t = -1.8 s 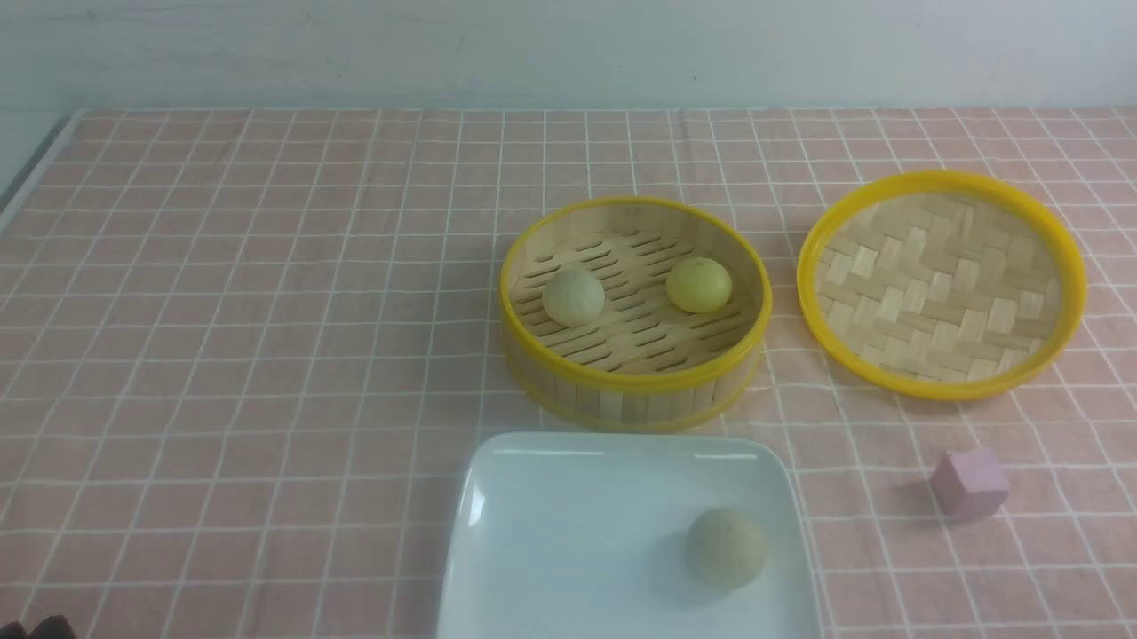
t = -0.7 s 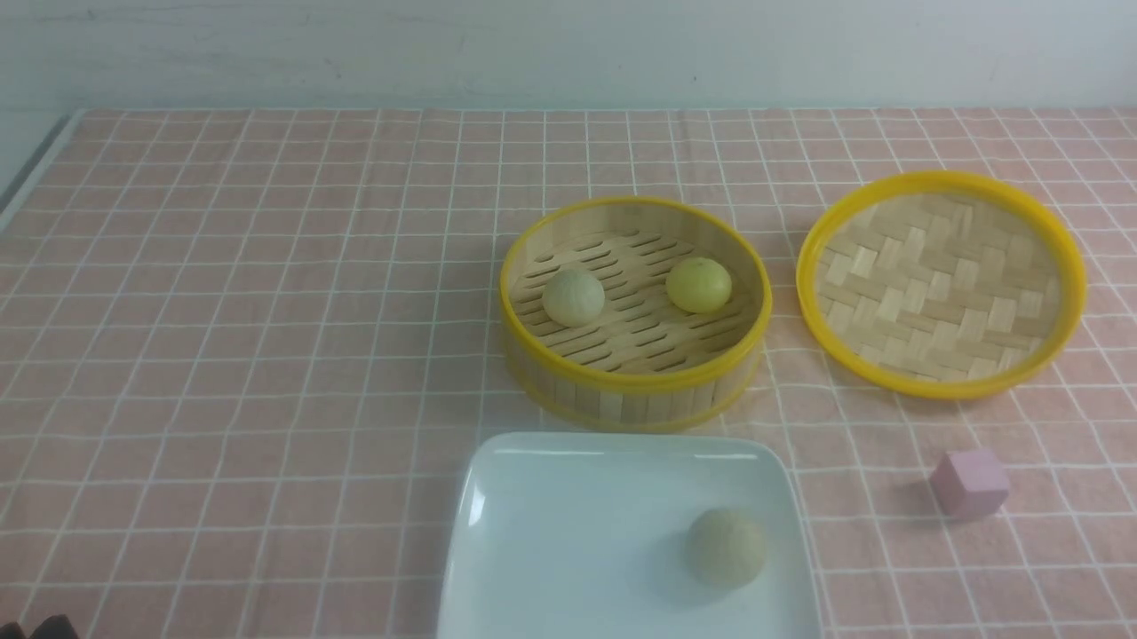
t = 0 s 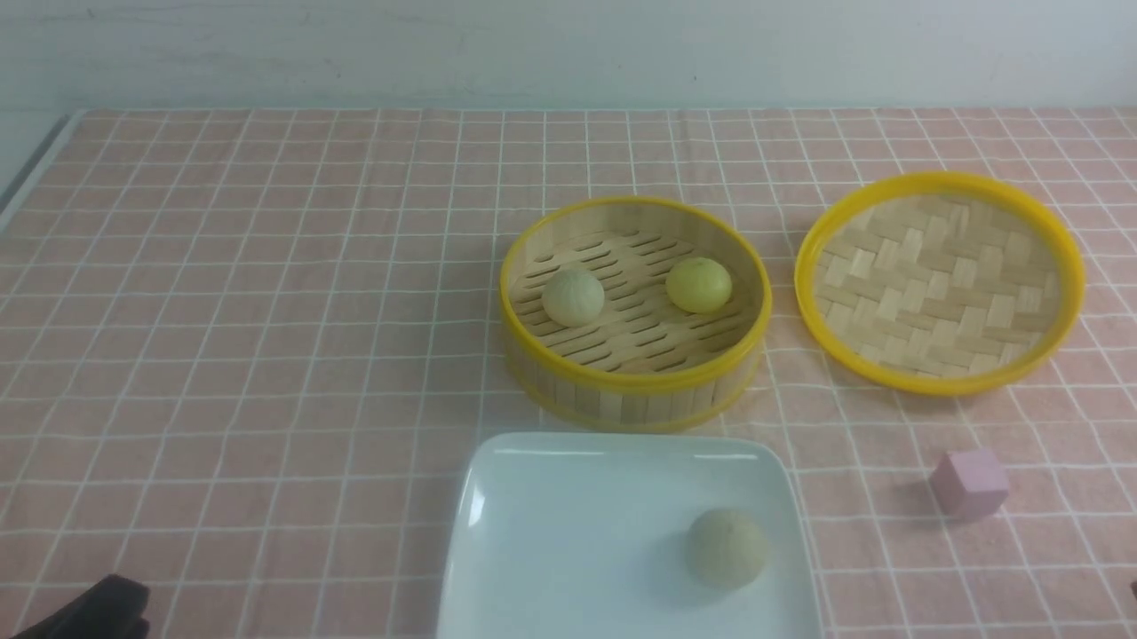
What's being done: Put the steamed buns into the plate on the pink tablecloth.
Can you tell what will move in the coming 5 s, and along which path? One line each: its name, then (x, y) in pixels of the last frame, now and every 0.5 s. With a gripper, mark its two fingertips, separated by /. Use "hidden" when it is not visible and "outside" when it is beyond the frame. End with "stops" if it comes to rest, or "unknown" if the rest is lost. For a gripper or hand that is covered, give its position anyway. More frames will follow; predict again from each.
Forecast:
yellow steamed bun: (698, 286) (698, 286) (698, 286) (700, 287) (699, 343) (675, 514) (660, 608) stops
white steamed bun: (574, 296) (574, 296) (574, 296) (574, 296) (574, 296) (574, 296) (574, 296) (574, 296) (574, 296) (581, 296) (578, 241)
robot's left gripper: (128, 625)/(128, 594) (137, 605)/(138, 604) (237, 636)/(239, 635) (238, 629)/(244, 626) (237, 630)/(245, 626) (235, 630)/(247, 625) (281, 513)/(293, 506) (472, 430)/(472, 430) (527, 274)/(555, 277) (562, 286)/(594, 287) (576, 296)/(579, 297)
robot's right gripper: outside outside (844, 410)/(860, 408) (697, 267)/(727, 256) (742, 249)/(744, 248) (631, 571)/(647, 560) (761, 441)/(782, 425) (1127, 583)/(1128, 583) outside outside outside

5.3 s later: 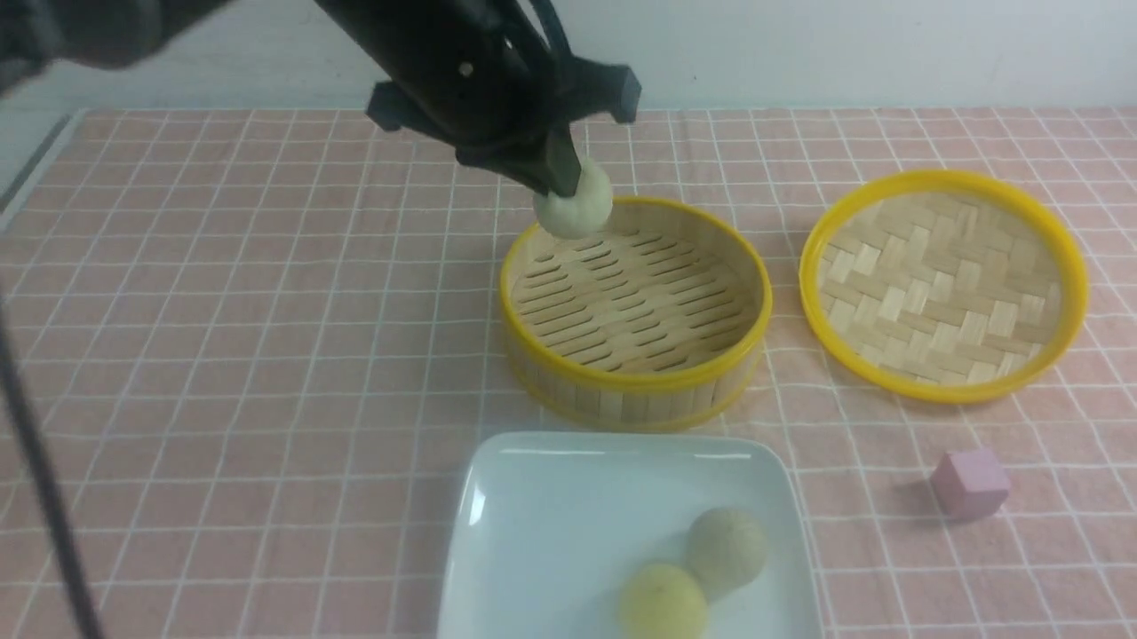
white steamed bun: (574, 199) (577, 531) (602, 547) (590, 554) stops
robot's left gripper: (564, 186)/(568, 186) (558, 502)/(562, 503) (579, 523)/(615, 524) (570, 517)/(626, 519) (570, 518)/(626, 520) (564, 532)/(620, 537) (521, 467)/(544, 474) (282, 429)/(282, 429) (157, 412)/(157, 412) (181, 436)/(184, 437) (52, 576)/(57, 576)

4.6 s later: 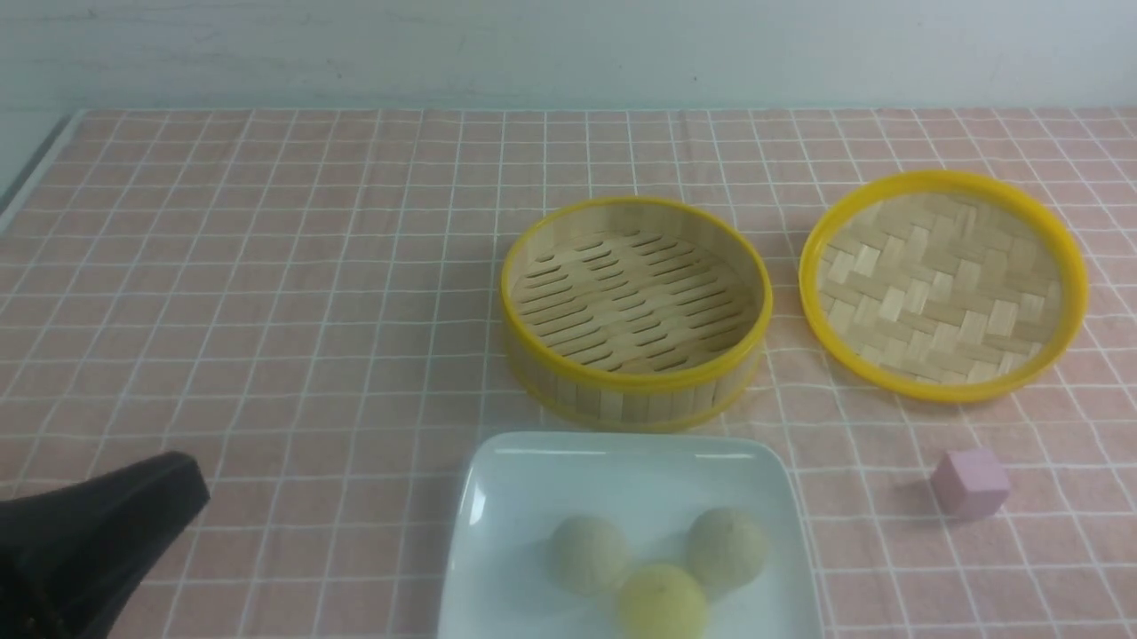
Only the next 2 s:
robot's left gripper: (188, 475)/(191, 476) (9, 631)/(15, 629) outside stops

